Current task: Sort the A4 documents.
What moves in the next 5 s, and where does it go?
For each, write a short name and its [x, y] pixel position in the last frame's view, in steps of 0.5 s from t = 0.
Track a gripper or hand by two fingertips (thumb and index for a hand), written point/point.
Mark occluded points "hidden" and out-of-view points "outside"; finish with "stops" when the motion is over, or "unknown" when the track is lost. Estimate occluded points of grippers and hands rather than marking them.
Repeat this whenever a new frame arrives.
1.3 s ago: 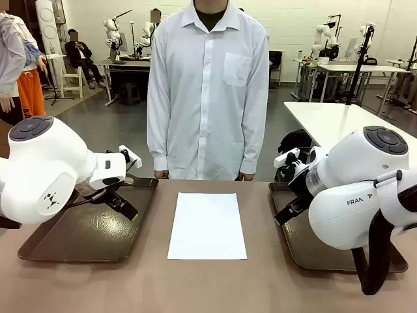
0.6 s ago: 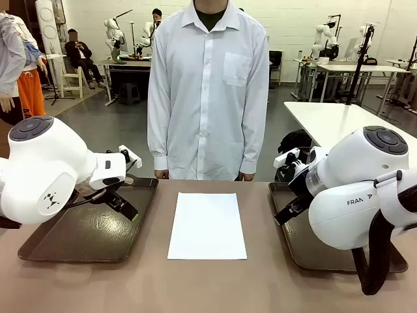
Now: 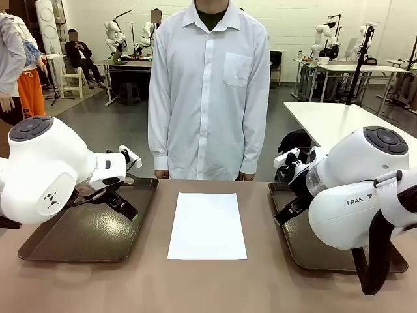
white A4 sheet: [207, 224] [207, 224] [207, 224] [207, 224] [207, 224] [207, 224] [207, 224] [207, 224] [207, 224] [207, 219] [204, 193]
hand on the left: [167, 183]/[164, 187] [167, 183]/[164, 187] [167, 183]/[164, 188] [167, 183]/[164, 188] [167, 184]/[164, 188] [167, 185]/[164, 189] [166, 185]/[162, 190] [170, 180]/[165, 185] [179, 189]/[172, 192] [186, 195]/[177, 195] [179, 175]/[172, 177]
hand on the right: [240, 184]/[244, 189] [241, 185]/[245, 190] [241, 185]/[245, 190] [241, 186]/[245, 190] [242, 186]/[246, 191] [242, 187]/[246, 192] [242, 188]/[246, 192] [240, 183]/[245, 189] [237, 173]/[238, 180] [234, 164]/[232, 170] [231, 157]/[232, 164]
robot's left gripper: [134, 217]/[113, 202] [134, 217]/[113, 202] [140, 206]/[119, 193] [102, 187]/[86, 178] [72, 175]/[62, 160] [72, 169]/[65, 156] [81, 174]/[71, 162] [78, 171]/[67, 160] stops
robot's right gripper: [300, 205]/[278, 220] [300, 205]/[278, 220] [308, 191]/[285, 204] [339, 162]/[319, 172] [363, 158]/[345, 168] [372, 158]/[354, 168] stops

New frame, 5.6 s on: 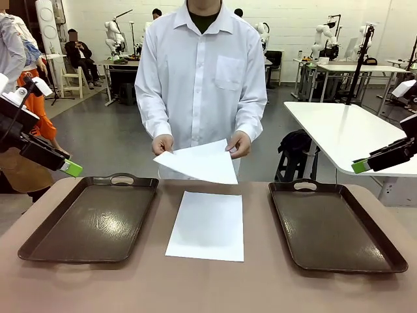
white A4 sheet: [201, 162] [205, 160] [205, 153] [208, 153] [211, 153] [212, 151] [211, 149] [213, 150] [214, 147] [214, 144] [210, 142]
hand on the left: [171, 152]/[165, 155] [173, 149]/[167, 153] [179, 146]/[173, 150] [184, 146]/[177, 150] [187, 147]/[181, 151] [182, 148]/[174, 154] [151, 156]/[135, 168] [129, 164]/[107, 180] [132, 166]/[108, 179] [137, 165]/[112, 177] [137, 163]/[112, 176]
hand on the right: [226, 150]/[231, 156] [230, 153]/[236, 156] [232, 151]/[238, 153] [236, 151]/[242, 153] [239, 150]/[246, 152] [239, 149]/[244, 152] [240, 149]/[237, 153] [241, 151]/[244, 155] [243, 149]/[250, 152] [244, 146]/[251, 149] [241, 145]/[249, 148]
robot's left gripper: [79, 172]/[68, 161] [79, 172]/[68, 161] [79, 172]/[68, 161] [79, 172]/[68, 161] [79, 172]/[68, 161] [79, 172]/[68, 161] [79, 172]/[68, 161] [79, 172]/[68, 161] [79, 172]/[68, 161] [79, 172]/[68, 161] [102, 169]/[90, 172]

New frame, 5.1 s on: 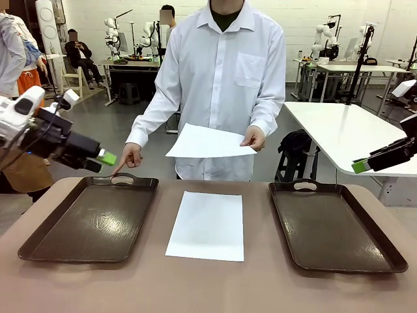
white A4 sheet: [209, 142] [208, 143] [208, 142] [209, 142] [212, 142] [213, 141] [211, 144] [210, 145] [210, 152] [208, 161] [203, 165]
hand on the right: [240, 145]/[248, 148] [239, 145]/[248, 148] [239, 145]/[247, 147] [240, 145]/[248, 148] [242, 144]/[250, 147] [243, 144]/[251, 147] [242, 143]/[250, 147] [242, 143]/[250, 147] [243, 145]/[249, 150] [245, 150]/[248, 158] [251, 171]/[254, 177]
robot's left gripper: [111, 164]/[98, 170] [144, 144]/[134, 160] [165, 133]/[158, 153] [184, 133]/[180, 155] [194, 131]/[191, 156] [198, 137]/[196, 155] [198, 145]/[198, 147] [196, 145]/[196, 147] stops

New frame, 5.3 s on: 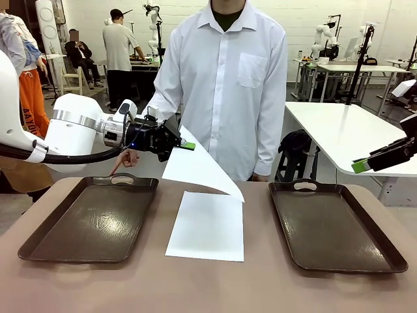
white A4 sheet: [200, 167] [177, 182] [131, 188] [110, 196] [101, 201] [101, 217] [98, 217] [102, 217] stops
hand on the left: [133, 163]/[109, 175] [133, 163]/[109, 176] [133, 162]/[109, 176] [134, 161]/[110, 174] [134, 161]/[111, 174] [135, 161]/[111, 173] [135, 161]/[111, 174] [136, 161]/[111, 174] [135, 160]/[111, 173] [142, 160]/[123, 172] [179, 166]/[178, 172]
robot's left gripper: [195, 147]/[195, 147] [183, 160]/[183, 160] [129, 165]/[129, 165] [109, 175]/[109, 175] [102, 180]/[102, 180] [93, 201]/[93, 202] [87, 205]/[87, 205] [89, 207]/[89, 207] [92, 207]/[90, 208] [94, 201]/[76, 209] [87, 195]/[67, 202]

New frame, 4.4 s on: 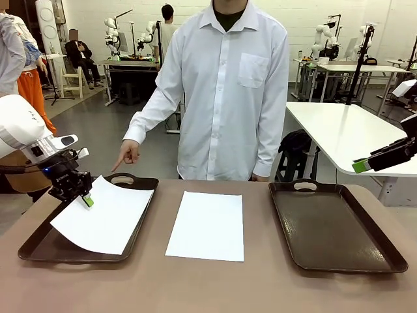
hand on the left: [134, 159]/[111, 171] [172, 165]/[167, 172] [179, 173]/[176, 178] [178, 179]/[174, 183] [178, 180]/[173, 185] [177, 181]/[173, 185] [177, 181]/[173, 185] [177, 181]/[173, 185] [178, 181]/[173, 185] [178, 179]/[173, 184] [182, 184]/[175, 188]
robot's left gripper: [93, 204]/[82, 209] [88, 195]/[64, 203] [91, 191]/[69, 199] [89, 193]/[69, 200] [89, 193]/[69, 200] [116, 180]/[97, 179] [105, 154]/[98, 149] [83, 148]/[79, 146] [72, 144]/[64, 142] [73, 147]/[65, 145] [73, 148]/[63, 146]

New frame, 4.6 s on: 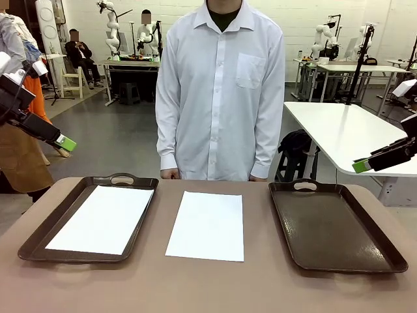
white A4 sheet: [208, 225] [209, 225] [209, 225] [210, 224] [210, 203] [214, 166] [220, 155] [222, 154] [223, 155] [223, 154] [208, 158]
hand on the left: [178, 179]/[173, 184] [183, 185]/[176, 189] [187, 192]/[179, 193] [189, 196]/[181, 196] [184, 178]/[178, 180] [188, 155]/[181, 156] [196, 149]/[187, 150] [196, 149]/[189, 152] [196, 149]/[189, 152] [197, 149]/[190, 151] [191, 150]/[183, 151]
hand on the right: [251, 186]/[255, 190] [246, 186]/[251, 193] [242, 186]/[246, 196] [238, 186]/[243, 199] [237, 174]/[241, 184] [238, 153]/[241, 159] [242, 145]/[246, 151] [241, 146]/[246, 152] [240, 147]/[246, 152] [242, 147]/[247, 152] [285, 163]/[299, 172]

